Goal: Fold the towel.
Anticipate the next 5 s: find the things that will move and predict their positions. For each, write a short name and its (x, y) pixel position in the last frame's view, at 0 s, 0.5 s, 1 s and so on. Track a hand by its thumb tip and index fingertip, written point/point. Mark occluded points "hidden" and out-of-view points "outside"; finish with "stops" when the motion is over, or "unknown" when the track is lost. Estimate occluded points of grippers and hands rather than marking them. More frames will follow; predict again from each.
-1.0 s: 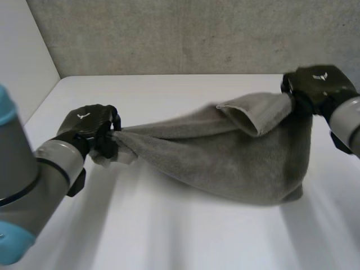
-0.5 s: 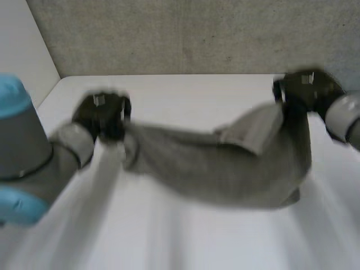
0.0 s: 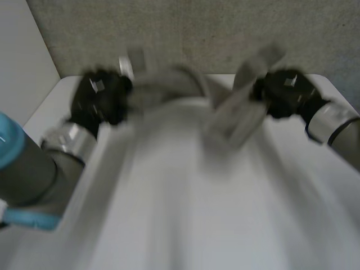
gray towel: (205, 98) (198, 152) (198, 152) (198, 152) (205, 147) (225, 121) (216, 89) (197, 93) (191, 128) (190, 136) (188, 129)
left robot hand: (119, 119)/(129, 90) (111, 178)/(139, 125) (112, 189)/(123, 152) (118, 195)/(126, 172) (121, 194)/(131, 172) (102, 113)/(111, 92) (98, 47)/(100, 31) (95, 106)/(103, 80) (95, 161)/(106, 130) (95, 169)/(106, 137) (90, 164)/(101, 130)
right robot hand: (272, 113)/(256, 93) (274, 170)/(246, 130) (226, 182)/(211, 165) (228, 181)/(214, 168) (306, 160)/(290, 137) (359, 63)/(354, 38) (320, 30)/(313, 13) (294, 93)/(282, 72) (286, 157)/(272, 123) (288, 167)/(265, 126) (300, 145)/(282, 114)

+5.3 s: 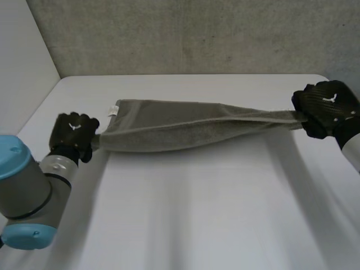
gray towel: (186, 125) (211, 152) (211, 151) (209, 149) (207, 147) (207, 146) (211, 150) (214, 153) (210, 153) (199, 154) (192, 154)
left robot hand: (86, 160)/(97, 126) (78, 172)/(94, 135) (114, 130)/(121, 107) (112, 137)/(122, 108) (110, 144)/(122, 110) (110, 146)/(124, 106) (119, 133)/(130, 82) (129, 122)/(137, 63) (139, 125)/(149, 65) (149, 126)/(159, 67) (165, 159)/(176, 107)
right robot hand: (309, 128)/(296, 107) (341, 168)/(321, 147) (301, 141)/(290, 129) (306, 150)/(295, 135) (311, 159)/(300, 140) (303, 166)/(290, 144) (240, 166)/(220, 138) (196, 162)/(170, 130) (220, 141)/(199, 113) (225, 137)/(203, 107) (219, 169)/(200, 130)

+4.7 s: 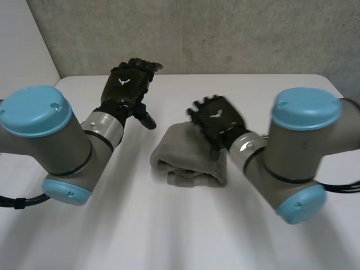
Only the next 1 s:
left robot hand: (153, 127)/(161, 67) (173, 181)/(186, 133) (120, 96)/(118, 28)
right robot hand: (214, 146)/(190, 111) (222, 183)/(206, 142) (284, 90)/(289, 24)

